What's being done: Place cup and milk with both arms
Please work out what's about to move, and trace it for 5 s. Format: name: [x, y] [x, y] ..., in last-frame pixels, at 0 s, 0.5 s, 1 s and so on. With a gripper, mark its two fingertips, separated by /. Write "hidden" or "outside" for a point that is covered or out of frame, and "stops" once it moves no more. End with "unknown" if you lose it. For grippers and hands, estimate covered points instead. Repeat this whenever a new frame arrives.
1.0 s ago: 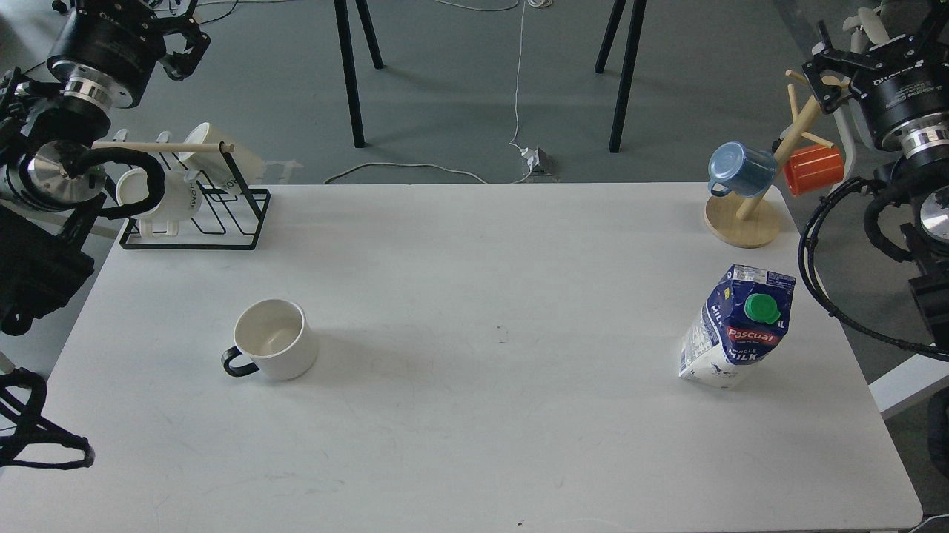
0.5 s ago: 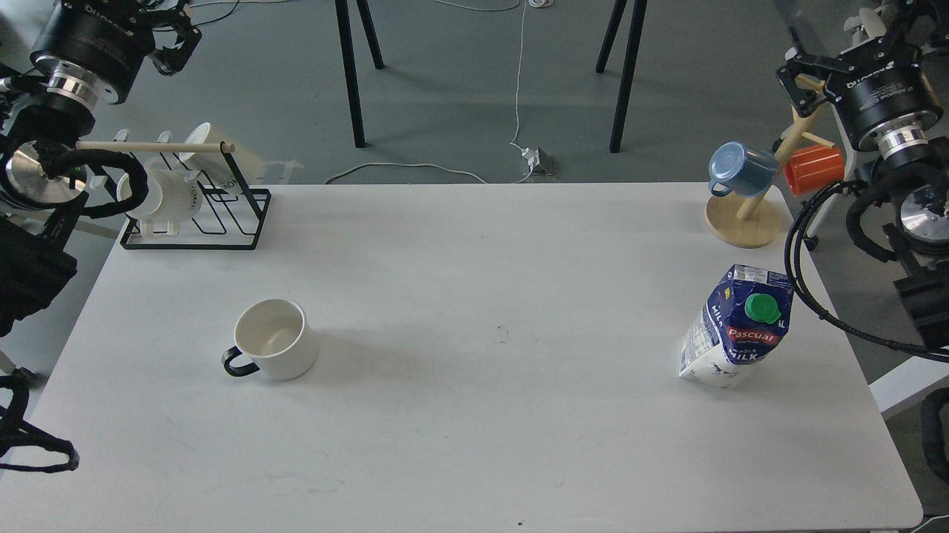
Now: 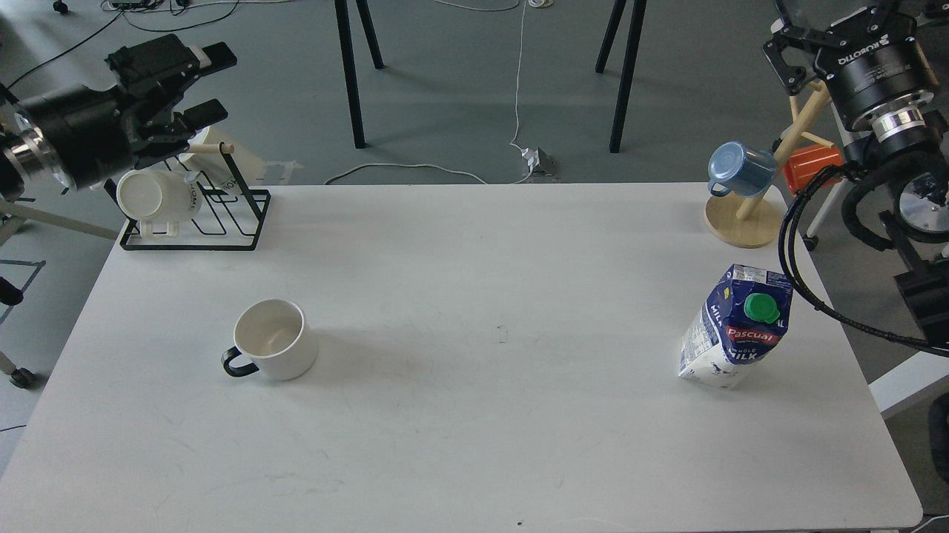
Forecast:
white mug with black handle: [273, 339] [276, 341] [279, 343] [280, 345] [295, 345] [447, 339] [506, 386] stops
robot's left gripper: [225, 64]/[214, 112] [247, 253]/[201, 229] [260, 295]/[226, 270] [266, 317]/[250, 307] [275, 315]/[272, 313] [429, 303]/[426, 299] [498, 353]/[487, 342] [535, 303]/[490, 266] outside/[356, 38] outside/[217, 12] outside/[221, 31]
robot's right gripper: outside [918, 10]/[820, 52] [915, 9]/[816, 53] [911, 1]/[811, 46] [910, 8]/[811, 51] outside outside outside outside/[878, 159] [877, 340]/[796, 354] [796, 361]/[725, 375]

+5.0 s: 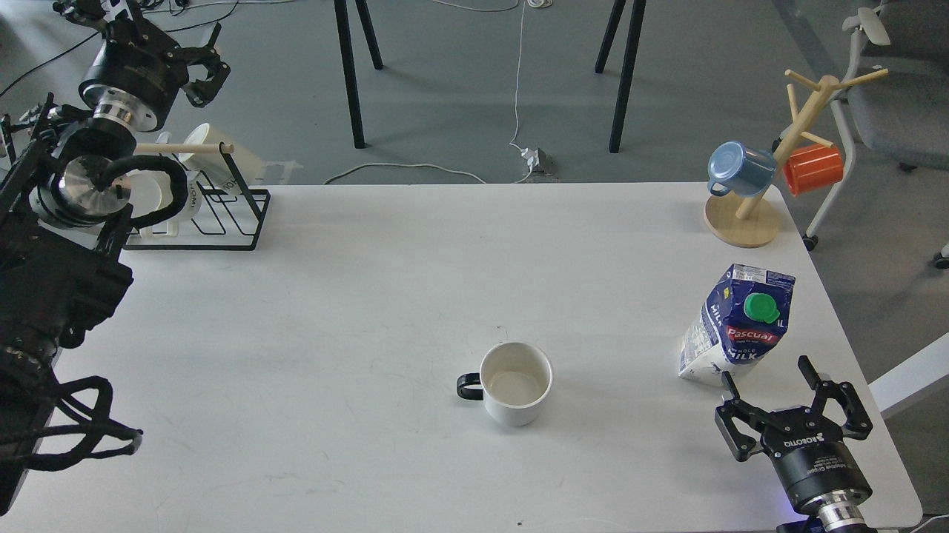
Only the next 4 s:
white mug with black handle: [512, 383] [512, 383] [512, 383] [509, 384] [491, 385] stops
blue and white milk carton: [737, 326] [737, 326] [682, 348] [629, 362] [566, 345] [566, 359] stops
robot's left gripper: outside/[221, 32] outside/[226, 41] outside/[225, 42] outside/[222, 49] outside/[211, 51] outside/[216, 60] [151, 6]/[215, 65] outside/[217, 57] outside/[219, 53]
robot's right gripper: [795, 360]/[725, 374] [773, 332]/[716, 342] [755, 325]/[720, 331] [635, 374]/[602, 387] [585, 348]/[552, 364] [590, 358]/[551, 377] [605, 369]/[544, 400] [703, 416]/[642, 455] [875, 182]/[788, 223]

